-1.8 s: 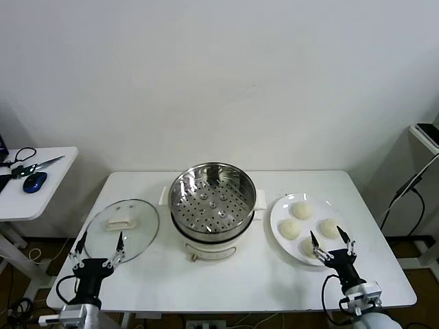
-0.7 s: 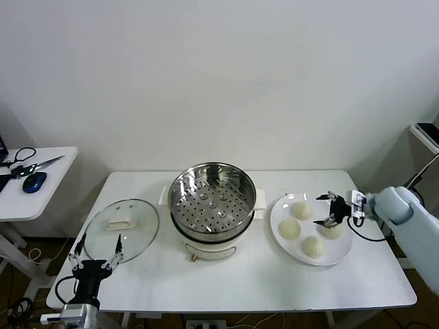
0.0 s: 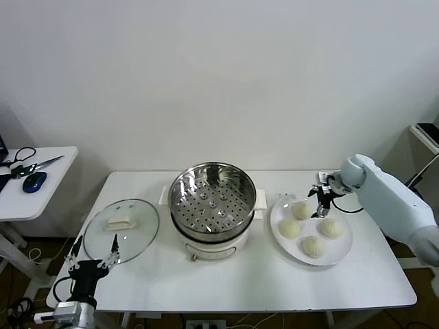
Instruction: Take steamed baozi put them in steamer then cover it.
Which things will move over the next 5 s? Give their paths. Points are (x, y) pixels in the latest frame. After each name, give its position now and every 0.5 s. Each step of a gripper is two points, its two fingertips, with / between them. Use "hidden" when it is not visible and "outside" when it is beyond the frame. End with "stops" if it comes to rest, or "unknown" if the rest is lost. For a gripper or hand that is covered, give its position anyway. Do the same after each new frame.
white baozi: (303, 210) (302, 210) (301, 210) (299, 196) (271, 160) (228, 156) (220, 174) (215, 186) stops
robot's left gripper: (81, 235)/(115, 234) (80, 238)/(113, 236) (80, 240)/(113, 238) (80, 242)/(114, 240) (81, 244)/(115, 242) (80, 246)/(114, 244) (81, 249)/(115, 247) (82, 251)/(115, 249) (80, 252)/(114, 249) (80, 250)/(115, 249) (84, 252)/(118, 251)
robot's right gripper: (308, 200)/(311, 221) (303, 203)/(307, 223) (303, 204)/(306, 221) (297, 184)/(303, 201) (255, 145)/(269, 161) (212, 162)/(233, 169) (207, 181)/(228, 182) (206, 188)/(229, 189) (206, 178)/(231, 179) (241, 157)/(262, 173) (290, 186)/(301, 209)

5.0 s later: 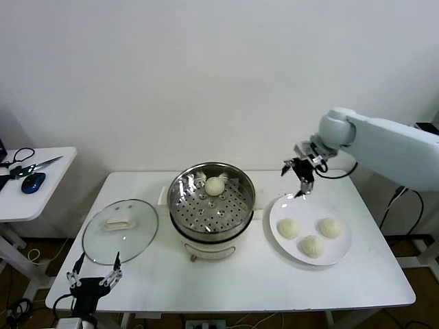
white baozi: (289, 228) (289, 228) (289, 228) (289, 228) (290, 221) (277, 175) (228, 153) (198, 178) (195, 202) (195, 204) (195, 206)
robot's left gripper: (84, 252)/(118, 251) (85, 255)/(118, 254) (83, 258)/(117, 257) (84, 259)/(118, 258) (85, 260)/(118, 259) (90, 259)/(123, 258) (93, 258)/(126, 259) stops
robot's right gripper: (290, 186)/(301, 209) (295, 212)/(301, 234) (291, 221)/(297, 242) (289, 220)/(294, 240) (291, 211)/(294, 231) (274, 159)/(276, 178) (220, 149)/(222, 170) (197, 176)/(200, 197) (195, 194)/(197, 215) (195, 190)/(198, 213) (229, 179)/(234, 202)

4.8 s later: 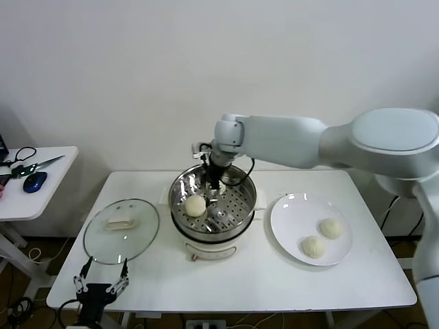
white baozi: (313, 247) (313, 247) (313, 247) (313, 247) (313, 247) (312, 246) (308, 226) (304, 201) (257, 173) (226, 201) (214, 217)
robot's left gripper: (92, 256)/(126, 257) (92, 255)/(126, 257) (89, 258)/(124, 259) (89, 262)/(123, 263) (88, 264)/(122, 265) stops
robot's right gripper: (210, 181)/(214, 204) (264, 186)/(271, 210) (310, 216)/(318, 241) (318, 234)/(326, 258) (311, 236)/(320, 259) (311, 237)/(319, 259) (309, 231)/(318, 251) (294, 190)/(312, 205) (241, 170)/(264, 177) (208, 205)/(232, 205) (203, 225)/(227, 222)

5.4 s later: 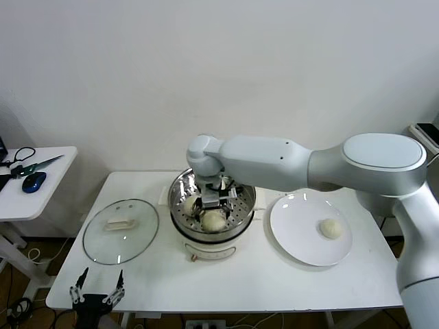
white baozi: (331, 228) (331, 228) (331, 228) (331, 228) (331, 228) (330, 228) (328, 223) (312, 196) (274, 168) (249, 183) (230, 197)
robot's left gripper: (88, 267)/(122, 268) (88, 264)/(122, 266) (88, 263)/(122, 265) (87, 266)/(121, 269) (86, 270)/(120, 272) (86, 270)/(121, 272) (86, 270)/(120, 272) (92, 268)/(126, 270) (104, 261)/(137, 265) stops
robot's right gripper: (201, 221)/(228, 219) (214, 182)/(238, 194) (282, 171)/(293, 193) (324, 205)/(332, 228) (333, 216)/(340, 239) (329, 219)/(335, 241) (329, 220)/(334, 238) (313, 187)/(317, 205) (266, 157)/(269, 176) (232, 172)/(236, 191) (231, 191)/(235, 209)

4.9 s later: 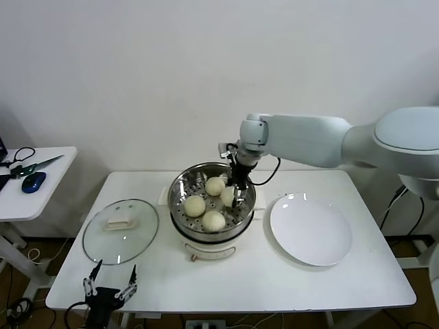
robot's left gripper: (102, 259)/(135, 264) (103, 256)/(135, 261) (101, 255)/(134, 260) (96, 252)/(129, 256) (91, 239)/(125, 244) (87, 221)/(116, 235) (108, 219)/(118, 237) (117, 212)/(123, 229) (115, 204)/(120, 222) (114, 200)/(119, 215) (116, 207)/(118, 211)
robot's right gripper: (230, 189)/(235, 207) (231, 192)/(236, 213) (230, 179)/(234, 201) (230, 154)/(229, 178) (254, 138)/(239, 158) (290, 154)/(269, 166) (318, 180)/(295, 189) (334, 196)/(310, 202) (336, 201)/(312, 207) (335, 205)/(311, 211) (334, 206)/(311, 212)

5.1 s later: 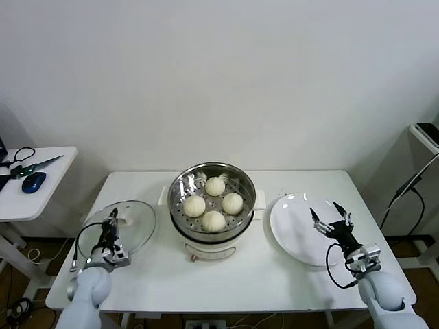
glass lid with white handle: (117, 230) (100, 220) (96, 209) (143, 195) (193, 190) (207, 192) (211, 195) stops
robot's left gripper: (116, 207)/(117, 210) (99, 199)/(100, 201) (84, 181)/(86, 183) (134, 166)/(135, 168) (189, 162)/(189, 164) (210, 166)/(210, 168) (211, 170)/(212, 172) (213, 170)/(214, 172) (213, 172)/(214, 173) (211, 167)/(212, 179) (189, 168)/(196, 188)
robot's right gripper: (334, 206)/(310, 212) (337, 206)/(314, 212) (338, 205)/(315, 212) (333, 201)/(311, 209) (335, 203)/(313, 210) (338, 204)/(316, 211) (339, 204)/(316, 212) (340, 205)/(317, 213) (340, 205)/(317, 213) (341, 206)/(319, 213) (343, 207)/(320, 213)

